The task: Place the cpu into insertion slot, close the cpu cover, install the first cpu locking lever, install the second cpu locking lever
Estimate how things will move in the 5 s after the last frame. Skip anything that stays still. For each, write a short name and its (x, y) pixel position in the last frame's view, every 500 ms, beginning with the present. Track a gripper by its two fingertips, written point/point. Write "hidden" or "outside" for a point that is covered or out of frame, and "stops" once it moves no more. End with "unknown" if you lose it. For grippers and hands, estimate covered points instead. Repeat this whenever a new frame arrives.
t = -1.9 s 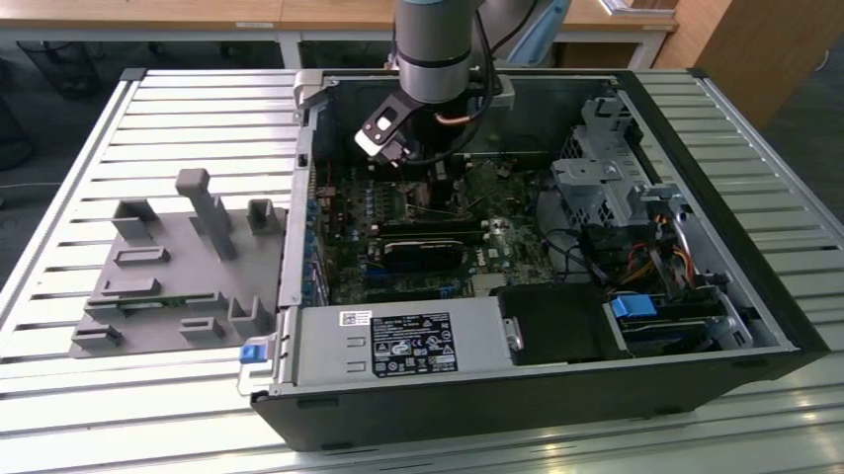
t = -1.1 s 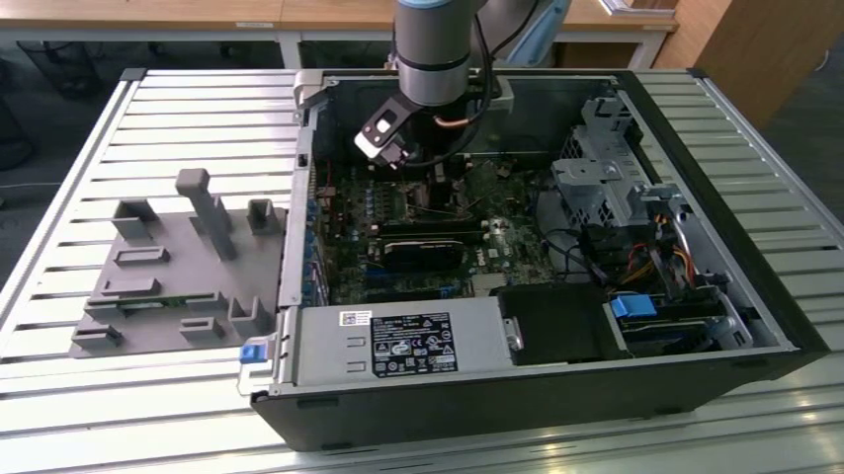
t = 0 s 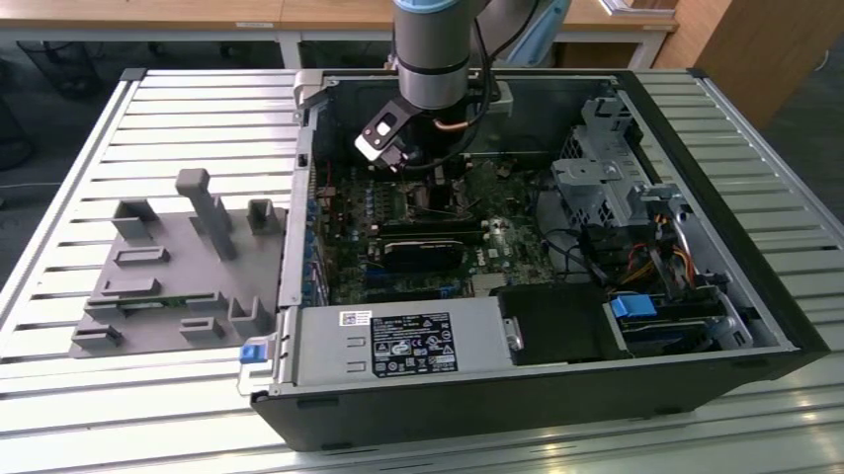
gripper: (436, 221)/(432, 198) (436, 221)/(432, 198) (436, 222)/(432, 196) (436, 223)/(432, 194) (436, 221)/(432, 191) (437, 217)/(432, 188) (436, 212)/(433, 188) (435, 207)/(433, 192) (435, 200)/(434, 198) stops

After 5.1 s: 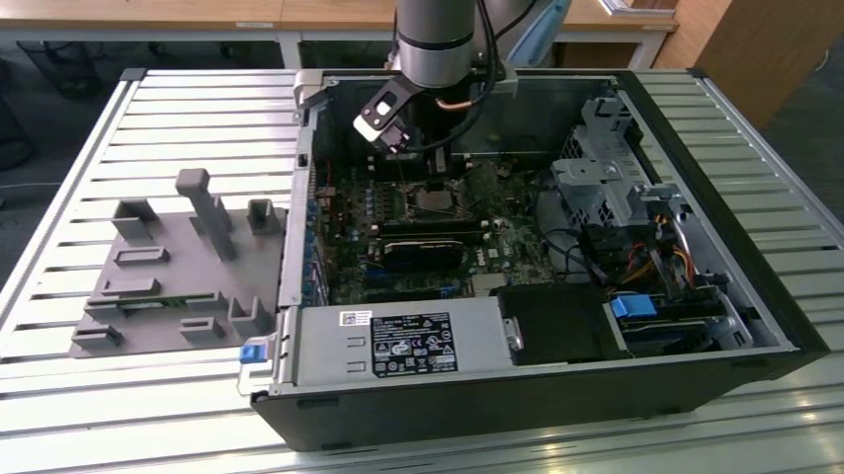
gripper: (434, 198)/(434, 197) (435, 196)/(434, 196) (435, 195)/(435, 194) (435, 193)/(435, 193) (435, 192)/(435, 192) (435, 191)/(435, 190) (436, 185)/(436, 184) (436, 175)/(436, 175) stops

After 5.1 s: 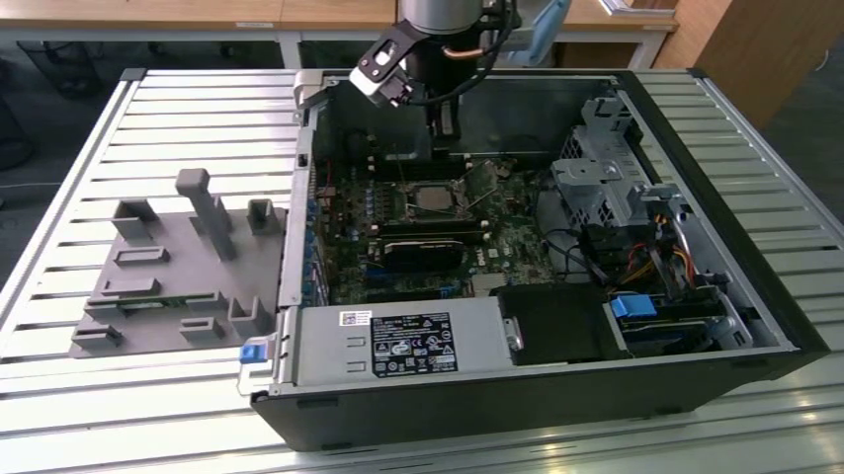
gripper: (439, 169)/(439, 169) (448, 169)/(447, 169) (458, 168)/(458, 168) (469, 168)/(469, 168) (476, 168)/(476, 168) (487, 168)/(486, 167) (493, 168)/(493, 168) (496, 168)/(496, 168) (500, 169)/(500, 169) stops

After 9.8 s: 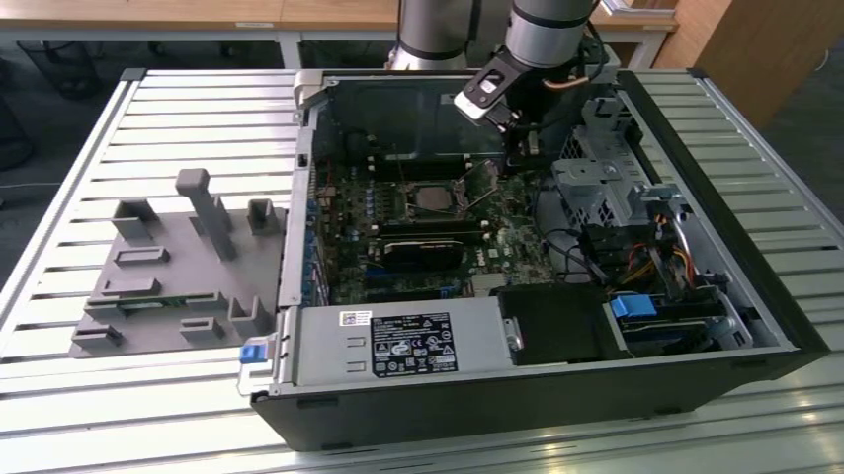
metal CPU socket cover: (480, 183) (477, 182) (473, 180) (471, 180) (470, 179) (468, 179) (465, 179) (462, 178) (458, 178) stops
gripper: (507, 181)/(507, 181) (502, 182)/(502, 181) (493, 182)/(493, 182) (489, 182)/(489, 182) (486, 183)/(486, 182) (482, 183)/(482, 182) (479, 183)/(479, 183) (473, 184)/(473, 183) (471, 184)/(470, 184) (467, 186)/(467, 185) (457, 187)/(457, 187)

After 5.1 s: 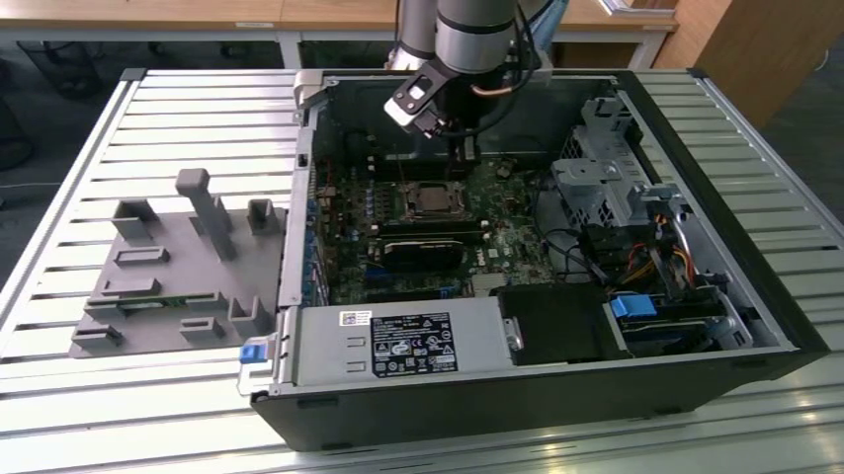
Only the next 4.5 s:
metal CPU socket cover: (451, 179) (446, 182) (441, 186) (437, 191) (434, 195) stops
gripper: (454, 187)/(454, 187) (444, 190)/(444, 190) (439, 195)/(439, 195) (427, 198)/(427, 198) (423, 201)/(423, 201) (422, 205)/(422, 204) (422, 206)/(422, 206) (424, 207)/(424, 207) (427, 206)/(427, 205) (427, 200)/(427, 200)

